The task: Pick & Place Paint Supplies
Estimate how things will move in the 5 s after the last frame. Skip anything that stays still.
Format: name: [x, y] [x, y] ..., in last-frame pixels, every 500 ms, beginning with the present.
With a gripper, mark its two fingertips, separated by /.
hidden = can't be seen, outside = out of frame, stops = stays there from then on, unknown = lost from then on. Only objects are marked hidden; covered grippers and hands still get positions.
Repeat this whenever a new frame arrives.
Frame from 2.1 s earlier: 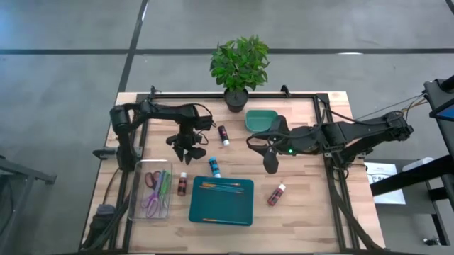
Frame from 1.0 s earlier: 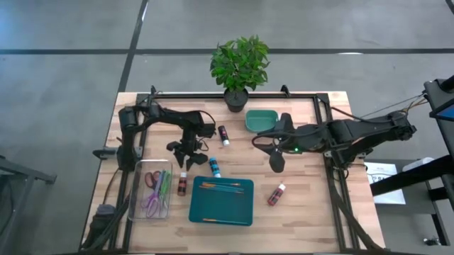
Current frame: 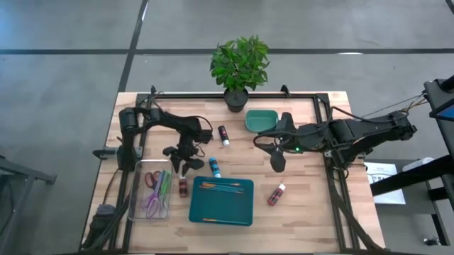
robot's left gripper: [177, 173]/[183, 176] [179, 174]/[186, 176] [180, 173]/[186, 176] [178, 174]/[184, 176] [176, 176]/[182, 179] [175, 177]/[181, 180] [180, 178]/[186, 181] [180, 178]/[187, 181] [184, 179]/[184, 180] stops

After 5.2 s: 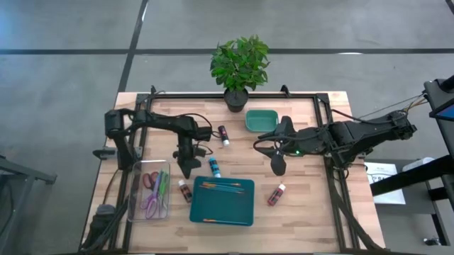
brown paint bottle: [186, 191] [186, 191] [186, 191] [186, 191] [188, 187] [192, 185] [195, 186] [197, 187] hidden hidden hidden
blue paint bottle: [214, 167] [214, 167] [214, 167] [215, 168] [218, 165] [219, 164] [219, 164] [220, 165] [223, 162] [230, 155] [243, 148]
teal tray with paintbrushes: [222, 201] [222, 201] [222, 201] [222, 201] [222, 196] [225, 194] [229, 193] [231, 193] stops
robot's left gripper: [186, 179]/[187, 179] [180, 183]/[180, 185] [180, 191]/[180, 192] [183, 194]/[183, 196] [185, 188]/[184, 190] [186, 183]/[186, 185] [192, 189]/[192, 191] [201, 189]/[201, 190] [197, 185]/[197, 186] [197, 164]/[197, 165] [194, 170]/[194, 170]

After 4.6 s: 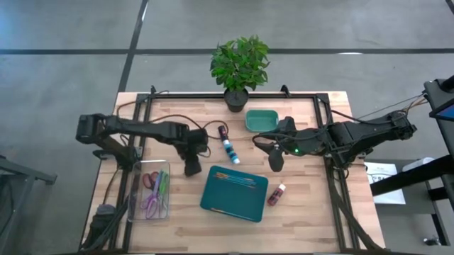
brown paint bottle: hidden [172, 156] [168, 154] [162, 150] [156, 147] [159, 148] [164, 150] stops
blue paint bottle: [232, 154] [247, 146] [254, 142] stops
teal tray with paintbrushes: [234, 193] [234, 193] [234, 194] [234, 194] [233, 195] [234, 197] stops
robot's left gripper: [196, 165]/[196, 165] [197, 170]/[197, 170] [217, 167]/[217, 168] [208, 193]/[208, 194] [209, 206]/[209, 206] [216, 222]/[216, 222] [234, 197]/[235, 197] [255, 189]/[256, 190] [259, 186]/[259, 186] [254, 183]/[254, 183] [235, 171]/[235, 172]
robot's right gripper: [255, 144]/[260, 136] [255, 144]/[259, 136] [255, 144]/[260, 136] [255, 145]/[260, 136] [256, 151]/[260, 142] [257, 157]/[260, 148] [258, 159]/[260, 150] [259, 158]/[261, 149] [263, 154]/[266, 144] stops

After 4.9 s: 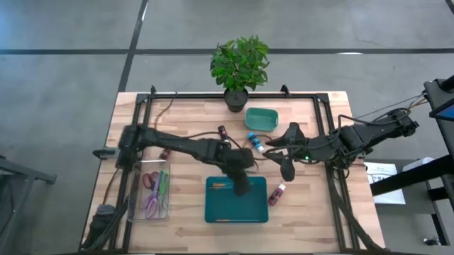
brown paint bottle: [166, 151] [165, 151] [164, 151] [164, 152] [164, 152] [164, 152] [166, 152] [174, 146] [194, 138] [212, 140] [221, 147]
robot's left gripper: [248, 181]/[248, 182] [186, 141]/[187, 142] [164, 140]/[174, 148] [163, 141]/[176, 149] [158, 148]/[170, 155] [164, 148]/[173, 153] [164, 151]/[170, 154] [174, 143]/[180, 146] [192, 131]/[197, 134] [219, 141]/[222, 148] [230, 147]/[231, 156]
robot's right gripper: [263, 154]/[266, 145] [263, 152]/[266, 142] [263, 149]/[266, 140] [263, 149]/[266, 140] [263, 148]/[267, 139] [263, 149]/[267, 139] [263, 149]/[267, 140] [263, 147]/[267, 139] [263, 143]/[268, 135] [258, 149]/[260, 139] [251, 158]/[251, 147]

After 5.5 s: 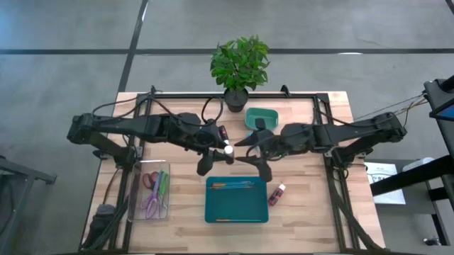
brown paint bottle: [229, 154] [229, 157] [229, 157] [229, 158] [229, 159] [227, 159] [225, 160] [227, 161] [241, 151] [261, 126] [269, 115]
robot's left gripper: [231, 149]/[231, 158] [231, 152]/[230, 161] [231, 152]/[231, 161] [231, 152]/[231, 161] [231, 152]/[231, 161] [232, 153]/[231, 162] [224, 155]/[223, 164] [219, 157]/[219, 166] [207, 155]/[207, 164] [204, 149]/[206, 158] [204, 151]/[207, 160]
robot's right gripper: [235, 159]/[235, 147] [228, 161]/[228, 149] [228, 159]/[228, 147] [226, 160]/[226, 148] [226, 160]/[226, 150] [227, 160]/[226, 154] [228, 160]/[227, 155] [231, 159]/[230, 153] [241, 153]/[241, 148] [257, 129]/[260, 125] [268, 114]/[272, 111]

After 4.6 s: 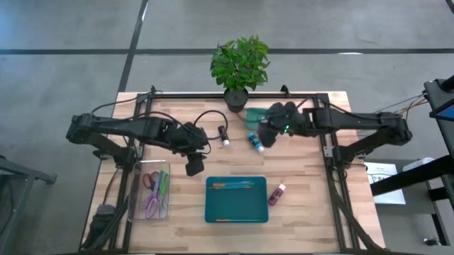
brown paint bottle: [265, 120] [270, 114] hidden hidden hidden hidden hidden [273, 113] stops
robot's right gripper: [260, 124]/[264, 121] [269, 112]/[272, 110] [270, 110]/[273, 108] [271, 109]/[275, 107] [272, 108]/[276, 106] [272, 105]/[276, 103] [271, 105]/[275, 102] [273, 109]/[276, 107] stops

